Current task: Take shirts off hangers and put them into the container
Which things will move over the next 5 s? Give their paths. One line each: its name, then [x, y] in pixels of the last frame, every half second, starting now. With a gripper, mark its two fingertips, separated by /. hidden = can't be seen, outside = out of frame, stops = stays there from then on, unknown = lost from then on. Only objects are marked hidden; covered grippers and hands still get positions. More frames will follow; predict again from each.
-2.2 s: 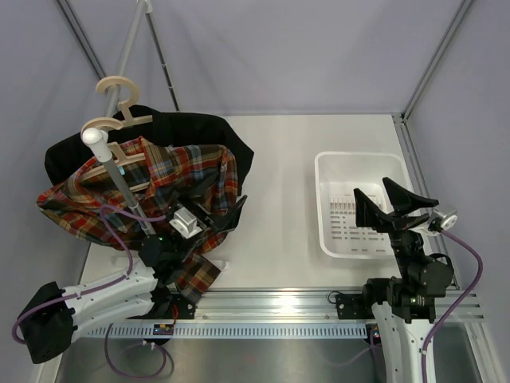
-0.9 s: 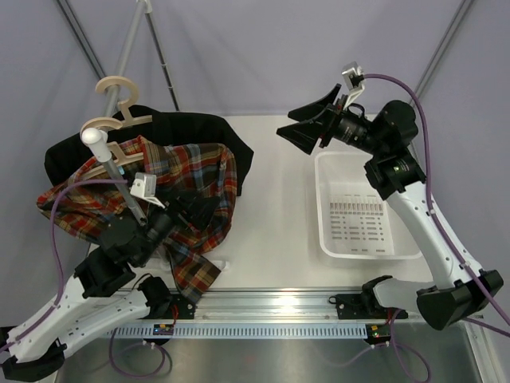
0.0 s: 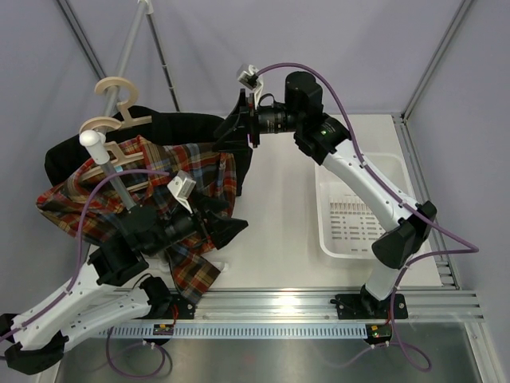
red plaid shirt: [149, 200] [148, 200] [144, 199] [139, 197] [143, 204] [173, 208] [217, 211] [251, 209] [282, 206] [288, 211] [288, 216]
beige plastic hanger: [130, 168] [128, 164] [120, 159] [110, 156] [117, 168] [155, 171] [211, 168] [258, 166] [302, 163] [306, 168] [302, 173]
black button-up shirt: [150, 160] [149, 159] [148, 159] [147, 159] [148, 158] [156, 157] [170, 154] [168, 151] [163, 147] [159, 148] [156, 150]
robot's left gripper: [230, 204]/[248, 222] [234, 208]/[248, 230] [242, 212]/[255, 233] [244, 210]/[258, 233] [243, 213]/[254, 238] [242, 216]/[253, 242] [280, 214]/[287, 240] [304, 183]/[315, 212] [301, 139]/[330, 160] [290, 127]/[322, 142] [296, 134]/[315, 142]
robot's right gripper: [213, 149]/[214, 135] [200, 161]/[199, 149] [196, 155]/[196, 155] [186, 151]/[186, 150] [178, 153]/[178, 152] [208, 185]/[208, 184] [265, 179]/[266, 178] [315, 186]/[316, 186] [352, 184]/[353, 184] [355, 200]/[356, 199] [356, 208]/[357, 207]

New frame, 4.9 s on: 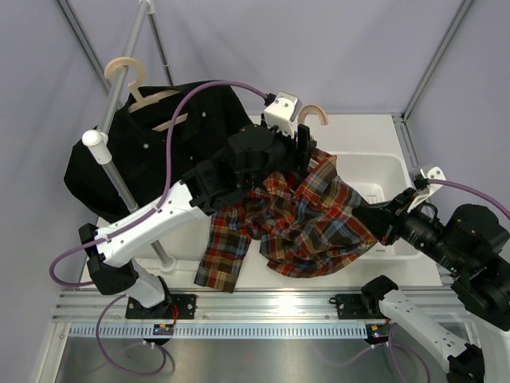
red plaid shirt: [288, 216] [288, 216] [283, 212] [282, 213] [281, 212] [282, 211] [296, 201] [296, 193] [296, 191] [295, 194] [295, 199]
beige plastic hanger: [301, 173] [303, 173] [293, 163] [293, 164] [292, 163] [289, 154] [279, 129] [272, 113] [272, 109] [273, 116] [278, 124]
robot's left gripper: [295, 133]/[314, 141] [314, 143]/[317, 144] [300, 131]/[304, 133] [299, 132]/[303, 134] [298, 131]/[301, 133] [295, 122]/[299, 123] [296, 98]/[299, 99] [299, 88]/[303, 90] [278, 78]/[282, 78] [280, 86]/[284, 87] [290, 94]/[293, 95]
robot's right gripper: [355, 207]/[356, 207] [355, 207]/[356, 206] [361, 219]/[375, 209] [348, 221]/[356, 216] [350, 226]/[354, 223] [371, 233]/[371, 233] [389, 261]/[389, 261] [423, 307]/[423, 307] [368, 270]/[381, 259] [333, 196]/[349, 188] [356, 209]/[356, 209]

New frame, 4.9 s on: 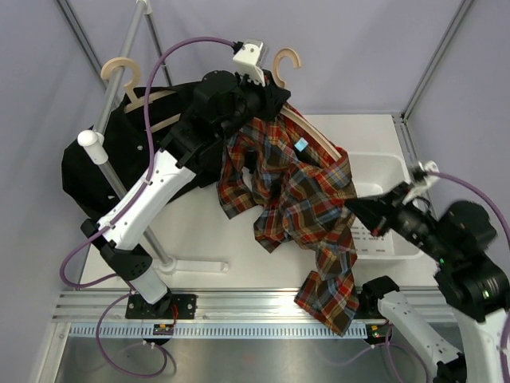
red plaid shirt: [295, 198] [299, 210] [291, 214] [289, 219] [298, 221] [348, 103] [410, 140] [414, 140] [436, 273] [445, 270] [430, 193]
beige plastic hanger: [277, 122] [292, 140] [291, 136] [291, 149] [275, 186] [226, 229] [249, 229] [256, 229] stops
robot's left gripper: [282, 89]/[286, 90] [298, 103]/[302, 104] [297, 97]/[300, 97] [294, 110]/[296, 112] [292, 139]/[292, 143] [232, 186]/[233, 190] [255, 191]/[257, 193] [263, 196]/[265, 199] stops
robot's right gripper: [348, 201]/[348, 201] [346, 229]/[346, 229] [318, 204]/[318, 204] [314, 198]/[314, 198] [310, 150]/[310, 150] outside outside outside outside outside outside

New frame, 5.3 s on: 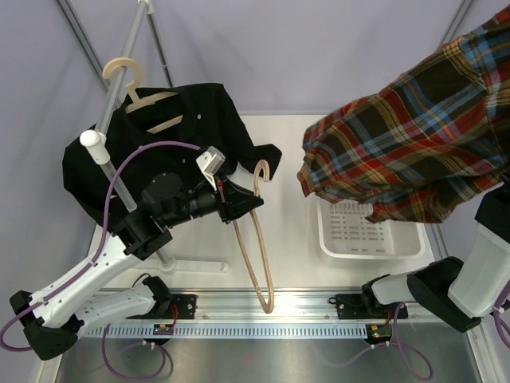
red plaid shirt: [421, 140] [413, 133] [405, 126] [404, 137] [405, 160] [396, 153] [396, 152] [389, 166] [370, 199] [361, 214] [360, 215]
beige plastic hanger: [255, 232] [253, 234] [251, 235] [250, 236] [250, 236] [250, 236] [249, 236] [249, 236] [254, 233] [261, 235] [269, 227]
robot's left gripper: [261, 197]/[263, 200] [260, 197]/[261, 200] [257, 201]/[259, 204] [257, 202]/[259, 204] [257, 201]/[259, 203] [257, 201]/[259, 203] [256, 202]/[258, 204] [256, 202]/[258, 204] [260, 200]/[262, 203] [269, 198]/[271, 200] [274, 199]/[276, 201]
robot's right gripper: outside outside outside outside outside outside [502, 7]/[502, 7] [465, 33]/[465, 33] [400, 119]/[400, 119] [353, 220]/[353, 220] [331, 220]/[358, 228]

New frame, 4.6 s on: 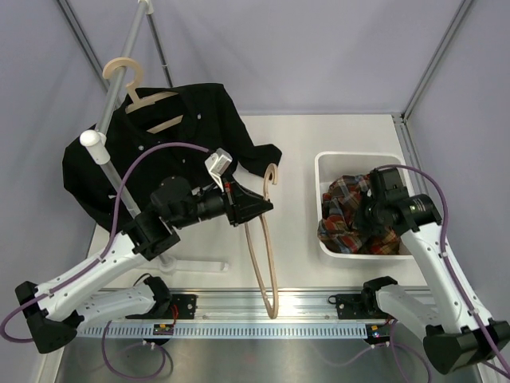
beige plastic hanger: [263, 236] [272, 224] [282, 206] [283, 194] [281, 188] [283, 182] [277, 177] [251, 179] [201, 168] [169, 169] [157, 179]
robot's left gripper: [270, 201]/[272, 203] [281, 194]/[283, 196] [294, 173]/[297, 176] [294, 164]/[297, 166] [291, 159]/[294, 161] [287, 155]/[302, 163] [264, 172]/[278, 199] [285, 268]/[294, 292] [281, 279]/[290, 302] [263, 274]/[277, 290] [260, 275]/[275, 289]
robot's right gripper: [352, 229]/[352, 229] [335, 202]/[363, 211] [334, 209]/[339, 208] [329, 223]/[336, 220] [329, 229]/[336, 227] [336, 236]/[336, 236] [348, 226]/[348, 226] [323, 224]/[323, 224] [265, 199]/[265, 199] [241, 174]/[241, 174] [222, 185]/[222, 185]

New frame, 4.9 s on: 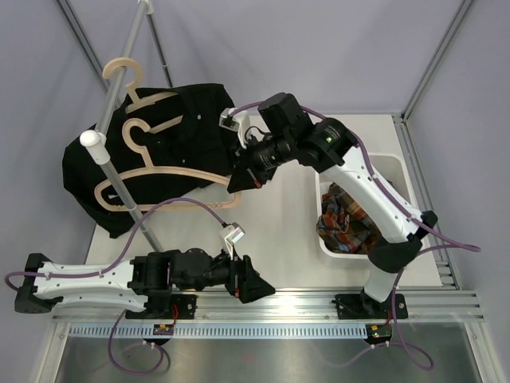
beige plastic hanger: [162, 179] [137, 179] [113, 165] [112, 151] [121, 158] [127, 163] [130, 161] [128, 161] [126, 162] [124, 163] [131, 166]
robot's left gripper: [259, 275]/[274, 289] [261, 277]/[276, 290] [263, 278]/[279, 291] [265, 279]/[281, 292] [265, 279]/[281, 292] [264, 277]/[279, 290] [265, 279]/[281, 292] [267, 281]/[285, 294] [263, 281]/[279, 294] [265, 285]/[282, 299] [265, 285]/[282, 299]
robot's right gripper: [230, 189]/[230, 189] [209, 186]/[209, 186] [198, 177]/[198, 177] [208, 171]/[208, 171] [213, 178]/[213, 178] [216, 184]/[216, 184] [219, 154]/[237, 126] [226, 109]/[246, 86] [210, 127]/[221, 104] [216, 124]/[228, 99] [217, 101]/[231, 71]

